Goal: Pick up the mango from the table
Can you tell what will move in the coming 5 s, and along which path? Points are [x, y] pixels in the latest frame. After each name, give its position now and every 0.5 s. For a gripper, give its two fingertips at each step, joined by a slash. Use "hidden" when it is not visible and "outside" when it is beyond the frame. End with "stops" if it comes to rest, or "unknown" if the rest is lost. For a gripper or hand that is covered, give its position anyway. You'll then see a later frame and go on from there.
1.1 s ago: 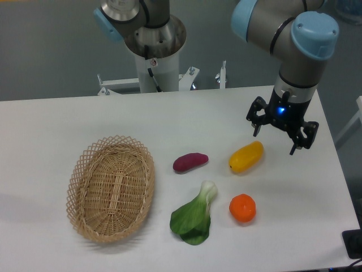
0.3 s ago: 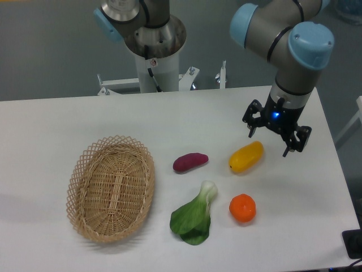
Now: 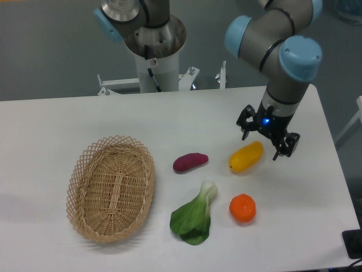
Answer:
yellow mango: [246, 157] [246, 157] [246, 157] [246, 157] [246, 157] [245, 157] [245, 158] [242, 164] [220, 171] [214, 168] [212, 166]
gripper: [276, 157]/[247, 138] [267, 162]/[242, 145] [260, 162]/[237, 144] [255, 163]/[232, 145] [254, 164]/[231, 147] [249, 162]/[236, 152] [254, 162]/[240, 152] [254, 168]/[237, 159] [227, 178]/[208, 170] [225, 173]/[205, 166] [223, 169]/[202, 163]

